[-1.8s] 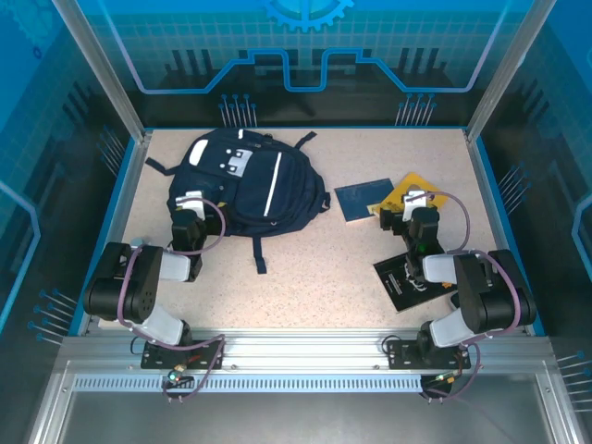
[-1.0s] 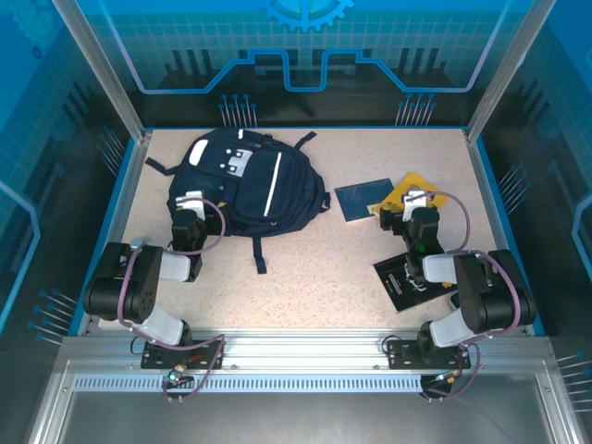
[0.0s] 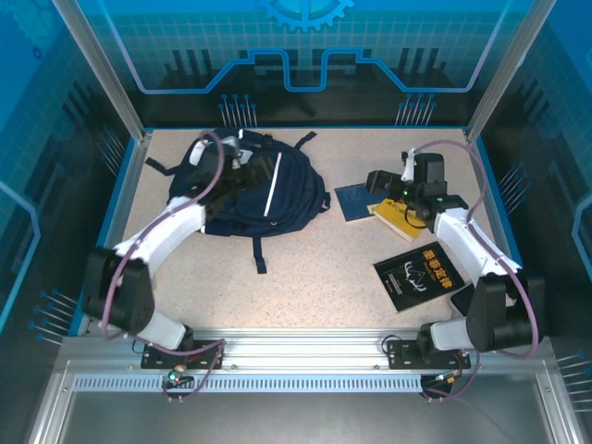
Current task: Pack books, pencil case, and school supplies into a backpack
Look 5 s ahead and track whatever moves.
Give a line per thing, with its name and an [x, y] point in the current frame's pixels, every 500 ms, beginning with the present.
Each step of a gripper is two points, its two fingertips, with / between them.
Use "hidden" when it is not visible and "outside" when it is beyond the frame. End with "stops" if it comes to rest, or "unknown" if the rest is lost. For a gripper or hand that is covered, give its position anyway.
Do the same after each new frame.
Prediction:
navy backpack: [247, 183] [246, 184] [244, 202] [239, 221] [249, 217] [270, 202] stops
left gripper: [274, 167]/[259, 178] [308, 183]/[292, 192] [307, 225]/[292, 232] [283, 260]/[271, 265] [266, 258]/[255, 261] [254, 240]/[242, 245] [279, 211]/[261, 220] [300, 224]/[290, 220] [296, 221]/[289, 218] [293, 218]/[288, 215] [286, 212]/[282, 209]
right gripper: [367, 181]/[376, 190] [363, 187]/[373, 196] [339, 184]/[351, 193] [296, 184]/[306, 193] [292, 190]/[298, 198] [315, 196]/[320, 203] [334, 183]/[345, 191] [349, 194]/[361, 203] [347, 196]/[358, 204] [345, 197]/[354, 204] [336, 199]/[342, 205]

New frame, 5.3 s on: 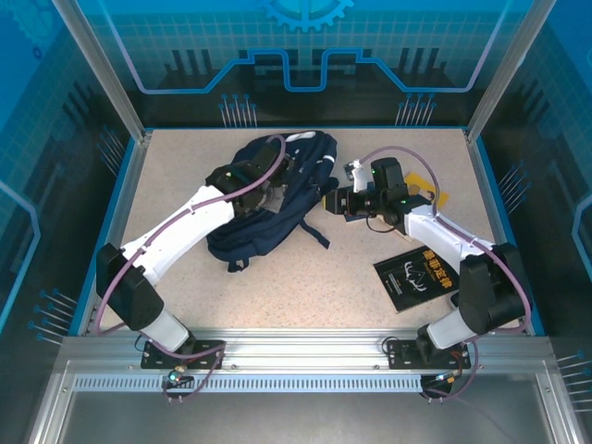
left gripper: [278, 204]/[274, 202] [275, 203]/[271, 200] [274, 202]/[270, 199] [272, 201]/[269, 198] [275, 199]/[271, 196] [283, 196]/[280, 194] [288, 194]/[285, 192] [291, 193]/[287, 191] [297, 189]/[293, 189] [298, 190]/[294, 189] [294, 193]/[290, 192]
right gripper: [325, 200]/[327, 205] [315, 194]/[317, 199] [317, 193]/[318, 198] [314, 195]/[317, 201] [310, 203]/[313, 210] [305, 221]/[308, 227] [305, 229]/[307, 233] [304, 231]/[307, 236] [297, 238]/[300, 244] [305, 221]/[313, 231] [303, 210]/[315, 223]

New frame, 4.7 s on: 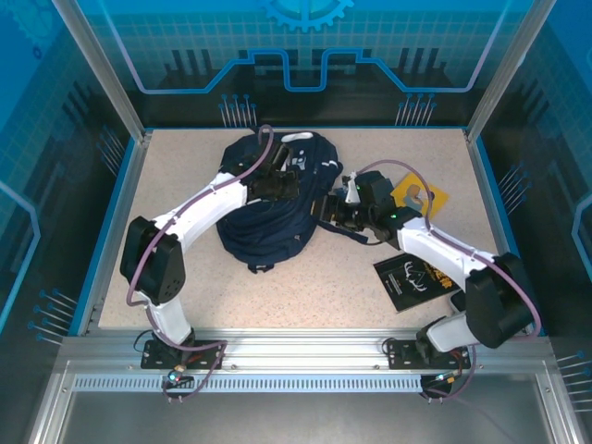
navy backpack: [276, 196] [273, 197] [270, 197] [264, 195] [258, 192] [256, 192] [258, 193] [262, 193] [265, 194] [272, 193] [278, 202]
left gripper: [297, 191]/[293, 191] [292, 194]/[289, 193] [281, 204]/[273, 208] [268, 224]/[253, 235] [266, 237]/[256, 244] [266, 237]/[259, 241] [260, 241]/[257, 243] [252, 246]/[249, 248] [244, 251]/[241, 253] [246, 245]/[243, 247] [270, 254]/[268, 256]
right gripper: [312, 207]/[324, 220] [298, 212]/[310, 225] [285, 215]/[297, 228] [272, 213]/[282, 223] [262, 211]/[267, 216] [260, 210]/[264, 214] [263, 211]/[268, 215] [275, 211]/[279, 215] [286, 212]/[290, 216] [297, 209]/[305, 217] [308, 214]/[324, 228]

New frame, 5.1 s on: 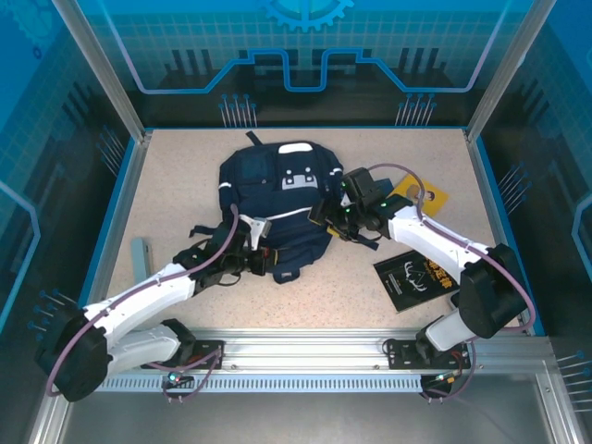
navy backpack: [279, 204] [282, 207] [282, 208] [282, 207] [283, 206] [285, 204] [285, 202] [278, 197] [274, 194] [275, 194] [255, 196]
left gripper: [277, 257]/[275, 259] [293, 261]/[291, 263] [293, 263]/[291, 265] [272, 262]/[270, 264] [256, 248]/[254, 250] [247, 238]/[245, 240] [237, 228]/[234, 230] [229, 212]/[222, 218] [255, 197]/[241, 208] [274, 182]/[257, 193] [253, 176]/[237, 189]
right gripper: [310, 216]/[328, 231] [306, 235]/[324, 253] [307, 246]/[317, 256] [314, 246]/[319, 251] [320, 242]/[324, 247] [322, 240]/[326, 245] [317, 237]/[322, 242] [291, 231]/[303, 240] [299, 216]/[315, 227] [324, 214]/[338, 224] [336, 210]/[350, 217]

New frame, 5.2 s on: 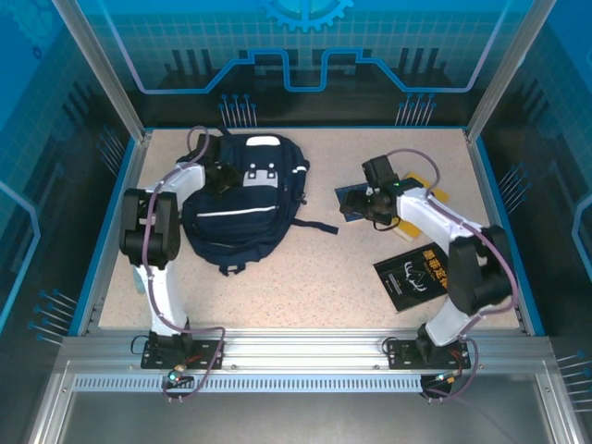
blue book with yellow label: [366, 200] [366, 200] [357, 217] [345, 247] [344, 254] [344, 254] [344, 254] [344, 253] [344, 250] [343, 247] [337, 230]
left gripper: [239, 178]/[223, 191] [238, 175]/[214, 196] [252, 198]/[220, 222] [270, 221]/[236, 240] [303, 240]/[277, 250] [329, 249]/[316, 254] [334, 250]/[324, 254] [334, 248]/[321, 253] [333, 243]/[315, 251] [333, 238]/[308, 249] [321, 212]/[290, 232]
right gripper: [340, 204]/[353, 211] [327, 191]/[343, 197] [321, 213]/[337, 218] [323, 244]/[340, 249] [342, 236]/[356, 242] [351, 239]/[361, 245] [352, 243]/[361, 250] [353, 241]/[361, 249] [355, 237]/[361, 243] [357, 232]/[361, 237] [350, 222]/[354, 226]

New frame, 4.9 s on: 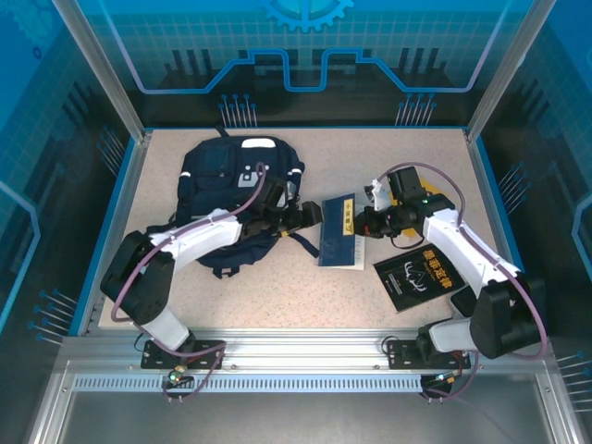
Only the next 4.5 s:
navy backpack: [239, 200] [239, 200] [239, 200] [239, 200] [239, 200] [239, 200] [239, 200] [239, 200] [239, 200] [250, 203]
blue book with yellow label: [341, 233] [321, 217] [319, 212] [314, 203] [297, 181] [291, 169] [287, 175] [310, 198] [318, 208] [332, 209]
left gripper: [322, 212]/[288, 233] [318, 212]/[298, 227] [314, 213]/[308, 216] [306, 207]/[302, 210] [291, 185]/[288, 188] [287, 173]/[283, 177] [283, 177]/[279, 184] [252, 193]/[238, 222] [251, 217]/[228, 242] [292, 233]/[264, 250]
right gripper: [353, 224]/[357, 228] [339, 216]/[341, 218] [339, 210]/[342, 213] [339, 200]/[360, 215] [328, 189]/[338, 212] [309, 178]/[313, 198] [312, 183]/[316, 191] [328, 200]/[332, 204] [331, 207]/[335, 211] [343, 207]/[347, 211]

